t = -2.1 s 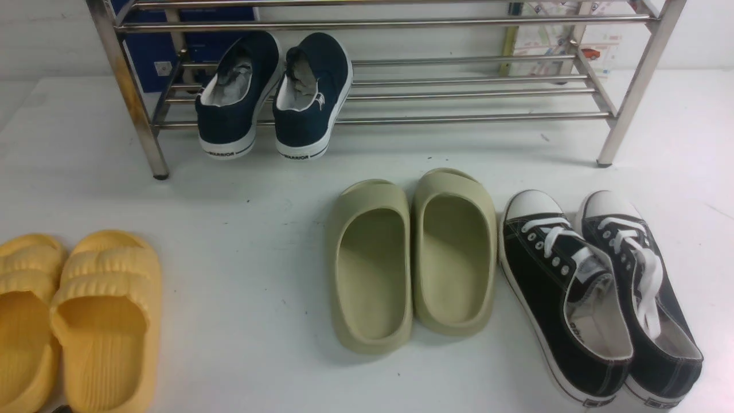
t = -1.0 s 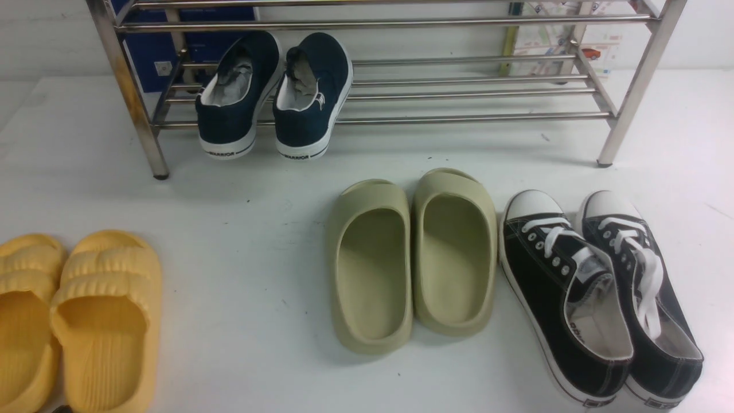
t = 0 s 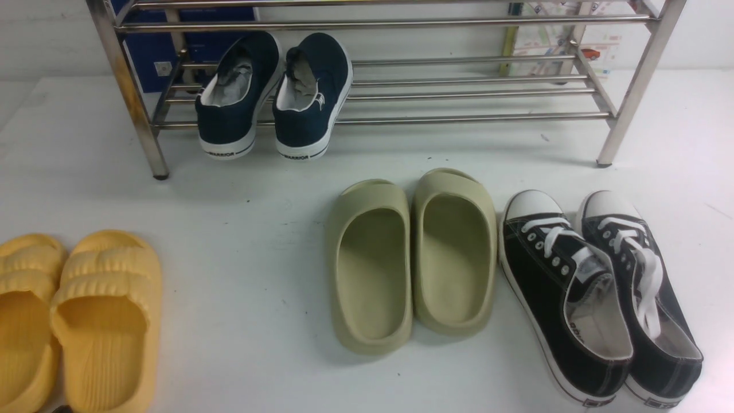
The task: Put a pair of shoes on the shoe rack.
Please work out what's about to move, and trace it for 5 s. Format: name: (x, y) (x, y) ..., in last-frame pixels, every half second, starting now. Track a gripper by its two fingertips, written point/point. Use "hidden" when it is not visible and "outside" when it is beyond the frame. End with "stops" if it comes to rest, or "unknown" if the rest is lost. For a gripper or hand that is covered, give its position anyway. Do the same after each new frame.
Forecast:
black lace-up sneaker: (567, 298) (567, 298) (567, 298) (567, 292) (562, 256) (519, 193) (466, 137) (464, 115) (462, 104) (463, 91) (469, 95)
robot's right gripper: outside (709, 290)/outside (582, 342)/(616, 336) (553, 354)/(565, 352) (549, 285)/(552, 285) (512, 223)/(514, 223) (436, 159)/(438, 159) (436, 142)/(438, 141) (428, 127)/(430, 127) (437, 105)/(439, 105) (447, 113)/(450, 112)

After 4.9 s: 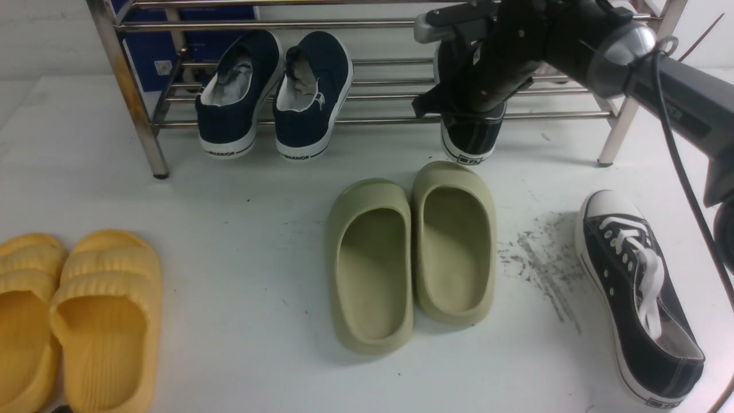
black lace-up sneaker: (470, 95) (463, 92) (460, 92) (460, 92) (455, 83) (452, 78) (453, 85) stops
black lace-up sneaker: (639, 298) (639, 298) (639, 298) (639, 298) (639, 298) (639, 298) (639, 298) (639, 298) (639, 298) (592, 208) (545, 118)
robot's right gripper: (449, 117)/(451, 116) (440, 103)/(457, 99) (460, 96)/(477, 93) (478, 148)/(478, 148) (460, 134)/(460, 134) (452, 125)/(452, 125) (522, 82)/(526, 81) (656, 304)/(702, 299) (616, 352)/(647, 345) (583, 232)/(595, 229) (528, 151)/(538, 148)

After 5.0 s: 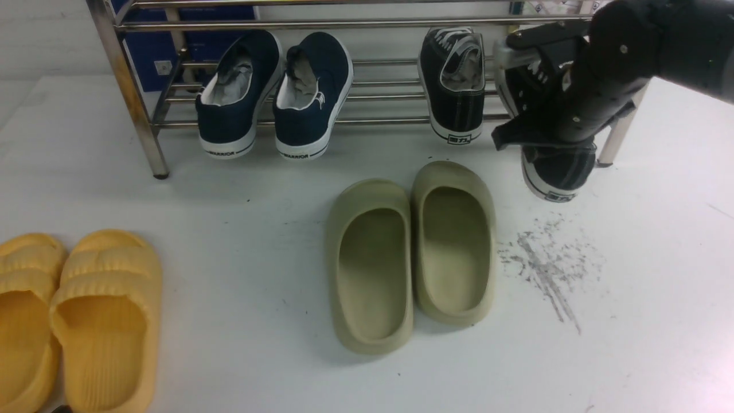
black lace-up sneaker: (545, 118) (535, 104) (525, 91) (520, 82) stops
robot's right gripper: (528, 151)/(538, 148) (504, 128)/(513, 126) (507, 112)/(514, 109) (504, 106)/(513, 102) (505, 76)/(532, 69) (584, 122)/(585, 122) (565, 128)/(565, 128) (548, 110)/(549, 110) (555, 117)/(556, 117) (648, 97)/(649, 97) outside

